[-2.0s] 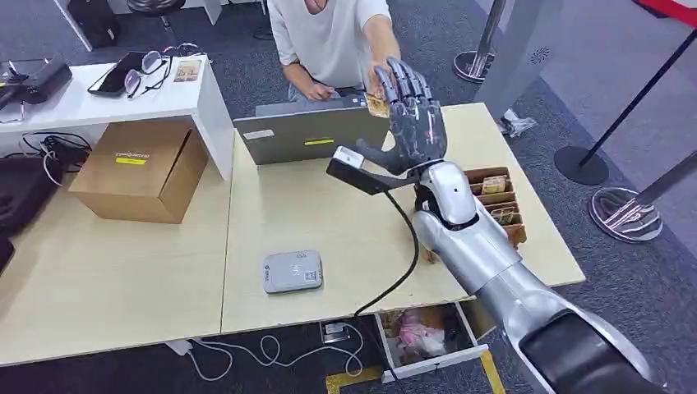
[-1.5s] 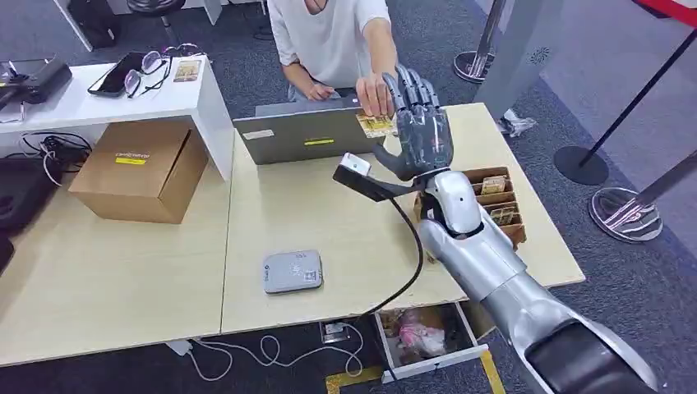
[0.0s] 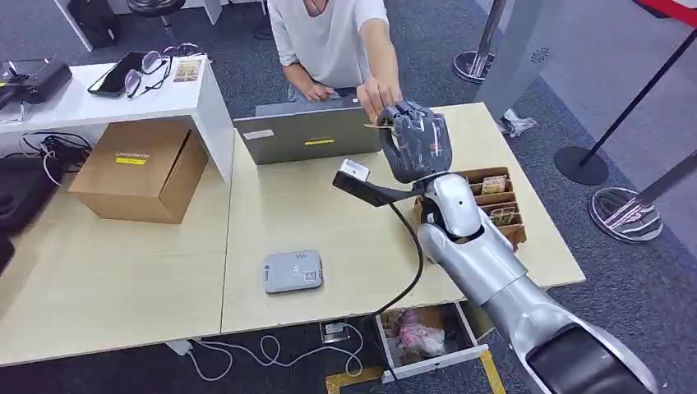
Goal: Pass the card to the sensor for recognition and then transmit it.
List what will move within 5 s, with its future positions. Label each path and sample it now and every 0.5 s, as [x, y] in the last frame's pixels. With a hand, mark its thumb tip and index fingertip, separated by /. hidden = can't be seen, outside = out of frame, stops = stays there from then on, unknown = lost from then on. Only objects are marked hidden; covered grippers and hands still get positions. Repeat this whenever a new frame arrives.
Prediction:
yellow printed card: [381, 126] [385, 123] [382, 130] [370, 156] [358, 186] [342, 211] [315, 232] [296, 240] [306, 239] [315, 245] [313, 250]
robot hand: [382, 130]/[381, 115] [382, 129]/[383, 113] [376, 137]/[383, 118] [364, 162]/[376, 140] [352, 192]/[360, 170] [336, 217]/[342, 194] [311, 238]/[313, 214] [294, 249]/[292, 224] [305, 247]/[303, 222] [312, 252]/[311, 229] [310, 256]/[308, 235]
human hand on the left: [331, 89]/[330, 97] [332, 89]/[331, 96] [342, 86]/[342, 94] [359, 84]/[361, 93] [360, 89]/[367, 95] [360, 89]/[367, 96] [358, 89]/[365, 96] stops
human hand on the right: [367, 111]/[375, 121] [397, 84]/[403, 95] [420, 88]/[429, 101] [427, 118]/[440, 130] [394, 80]/[403, 85] [327, 8]/[325, 1] [301, 3]/[304, 0] [291, 14]/[295, 12] [273, 67]/[268, 72] [280, 65]/[274, 71] [282, 62]/[277, 69]

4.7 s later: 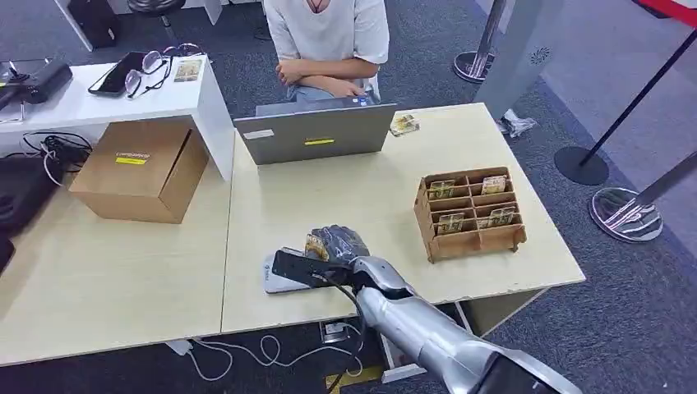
yellow printed card: [318, 247] [310, 251] [303, 255] [305, 256] [306, 256] [306, 256] [305, 255] [303, 254] [311, 249] [317, 245] [308, 240]
robot hand: [315, 254]/[314, 232] [307, 257]/[305, 237] [302, 260]/[298, 241] [303, 261]/[300, 241] [304, 262]/[302, 241] [304, 262]/[303, 241] [302, 261]/[301, 239] [301, 260]/[298, 237] [309, 256]/[308, 232] [316, 253]/[314, 229] [304, 248]/[302, 225]
human hand on the left: [356, 87]/[363, 95] [356, 86]/[361, 94] [355, 86]/[359, 94] [353, 86]/[358, 94] [352, 87]/[357, 94] [351, 87]/[356, 95] [352, 86]/[357, 94] [353, 85]/[358, 94] [358, 81]/[360, 89] [351, 74]/[348, 85] [329, 81]/[327, 91]
human hand on the right: [282, 64]/[277, 71] [283, 61]/[277, 68] [283, 59]/[278, 66] [284, 60]/[278, 67] [284, 60]/[279, 67] [284, 61]/[279, 67] outside outside outside outside [458, 123]/[470, 131]

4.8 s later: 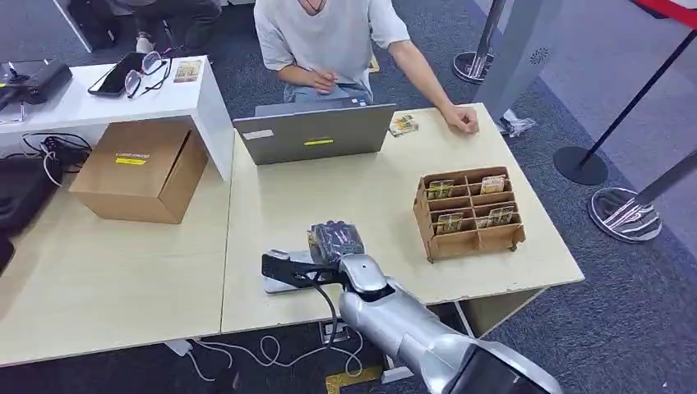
yellow printed card: [318, 244] [292, 234] [296, 165] [319, 134] [341, 102] [355, 83] hidden hidden hidden hidden [373, 92]
yellow printed card: [404, 125] [404, 125] [404, 125] [404, 125] [404, 125] [404, 125] hidden hidden hidden hidden [375, 94]
robot hand: [316, 251]/[314, 227] [286, 242]/[285, 221] [290, 173]/[300, 151] [313, 142]/[318, 121] [337, 110]/[336, 90] [352, 95]/[349, 67] [354, 105]/[357, 55] [356, 115]/[364, 44] [369, 140]/[376, 72] [382, 166]/[388, 101] [400, 178]/[403, 121]
human hand on the left: [333, 75]/[333, 86] [322, 89]/[318, 98] [323, 90]/[317, 99] [326, 89]/[320, 98] [328, 87]/[323, 97] [330, 86]/[325, 96] [330, 87]/[328, 96] [330, 87]/[330, 96] [339, 83]/[338, 93] [348, 80]/[345, 90] [361, 81]/[358, 90]
human hand on the right: [458, 123]/[470, 132] [457, 123]/[470, 131] [456, 119]/[468, 125] [417, 103]/[427, 108] [378, 88]/[385, 92] [362, 80]/[368, 85] [381, 85]/[387, 92] [400, 90]/[405, 99] [389, 89]/[394, 99] [378, 88]/[383, 98] [369, 86]/[374, 99]

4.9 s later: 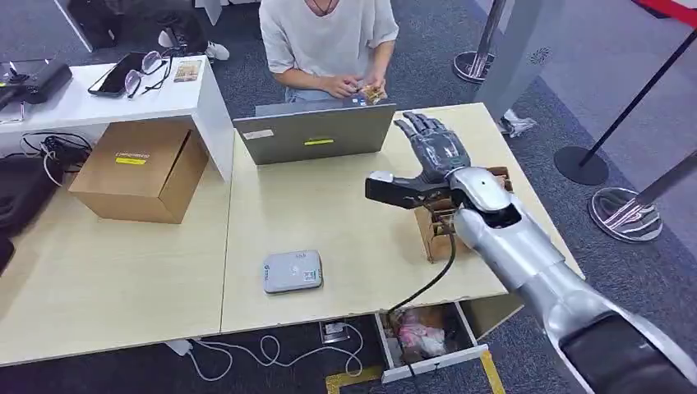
yellow printed card: [372, 93] [375, 90] [376, 88] [372, 84] [372, 82] [376, 81] [377, 82] [376, 84] [376, 86] [377, 84] [367, 76]
yellow printed card: [375, 95] [377, 94] [379, 91] [386, 94] [381, 87] [383, 86] [383, 87] [381, 88] [380, 89] [380, 87] [390, 88]
robot hand: [394, 181]/[396, 122] [423, 168]/[429, 120] [433, 191]/[439, 141] [443, 210]/[444, 160] [446, 218]/[445, 171] [437, 223]/[433, 178] [440, 224]/[437, 179] [450, 225]/[447, 180] [457, 227]/[451, 182] [454, 229]/[449, 183] [453, 241]/[449, 199]
human hand on the left: [359, 82]/[356, 90] [368, 81]/[365, 89] [369, 79]/[368, 89] [367, 73]/[364, 82] [368, 73]/[364, 81] [369, 72]/[366, 80] [370, 72]/[367, 79] [370, 73]/[368, 82] [369, 76]/[367, 85] [369, 76]/[368, 84] [359, 69]/[358, 78]
human hand on the right: [368, 87]/[372, 99] [374, 84]/[381, 100] [380, 79]/[384, 99] [386, 84]/[395, 101] [382, 79]/[389, 97] [378, 75]/[384, 92] [377, 74]/[383, 92] [376, 76]/[381, 94] [377, 77]/[382, 96] [378, 76]/[384, 93] [393, 78]/[400, 96]

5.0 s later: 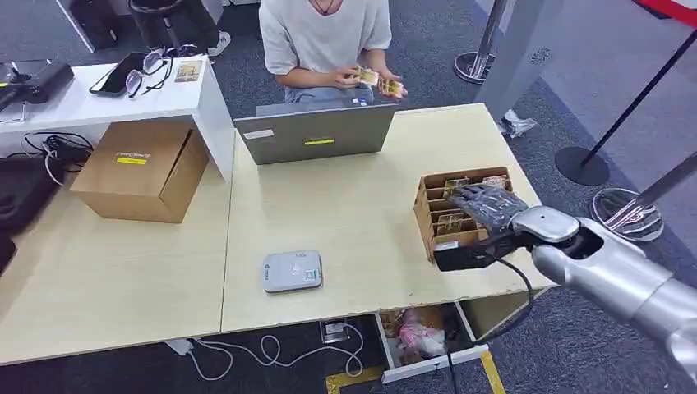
yellow printed card: [367, 76] [386, 76] [405, 76] [440, 126] [441, 127] [441, 127] [441, 127] [440, 128] [438, 131] hidden hidden
yellow printed card: [390, 88] [398, 83] [407, 79] [440, 126] [441, 127] [441, 127] [441, 127] [440, 128] [438, 131] hidden hidden
wooden card organizer: [469, 213] [469, 213] [469, 213] [469, 213] [469, 213] [470, 217] [473, 221] [473, 225] stops
robot hand: [453, 241]/[449, 199] [453, 243]/[448, 203] [453, 246]/[448, 208] [451, 244]/[446, 205] [453, 236]/[446, 211] [455, 235]/[445, 216] [455, 237]/[446, 220] [454, 237]/[446, 220] [447, 220]/[440, 202] [430, 172]/[421, 162] [413, 156]/[401, 141]
human hand on the left: [359, 69]/[358, 78] [366, 73]/[365, 83] [372, 78]/[372, 87] [371, 79]/[371, 89] [370, 79]/[370, 88] [369, 79]/[370, 88] [369, 79]/[370, 87] [369, 78]/[370, 87] [368, 79]/[368, 87] [366, 79]/[366, 88] [356, 77]/[356, 87]
human hand on the right: [393, 78]/[400, 96] [402, 73]/[402, 92] [410, 68]/[405, 87] [435, 123]/[439, 135] [436, 124]/[441, 136] [435, 124]/[441, 137] [434, 124]/[441, 137] [430, 125]/[440, 138] [418, 127]/[438, 137] [426, 117]/[444, 123] [425, 114]/[443, 121]

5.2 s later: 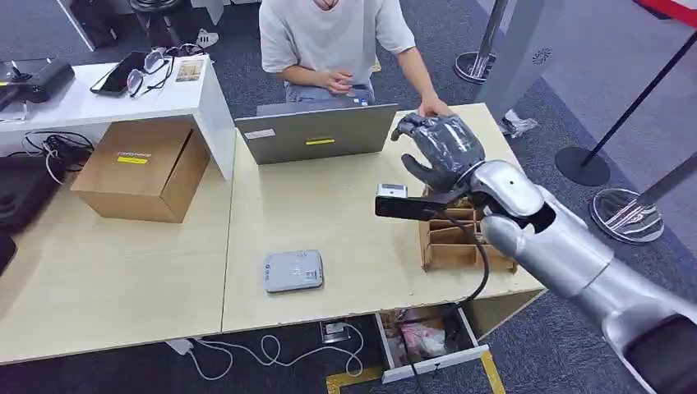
robot hand: [406, 158]/[393, 137] [429, 200]/[424, 137] [463, 216]/[458, 157] [475, 223]/[467, 165] [475, 232]/[471, 177] [477, 242]/[473, 189] [479, 244]/[475, 193] [485, 246]/[484, 198] [488, 250]/[489, 201] [489, 254]/[489, 204] [494, 251]/[489, 223]
human hand on the left: [351, 75]/[351, 86] [329, 90]/[321, 101] [332, 93]/[325, 101] [335, 94]/[328, 101] [337, 95]/[329, 102] [337, 94]/[329, 102] [335, 92]/[328, 101] stops
human hand on the right: [421, 115]/[441, 124] [420, 125]/[445, 131] [438, 131]/[462, 146] [459, 160]/[478, 170] [461, 179]/[478, 182] [463, 176]/[482, 180] [461, 140]/[479, 149] [457, 118]/[472, 131] stops

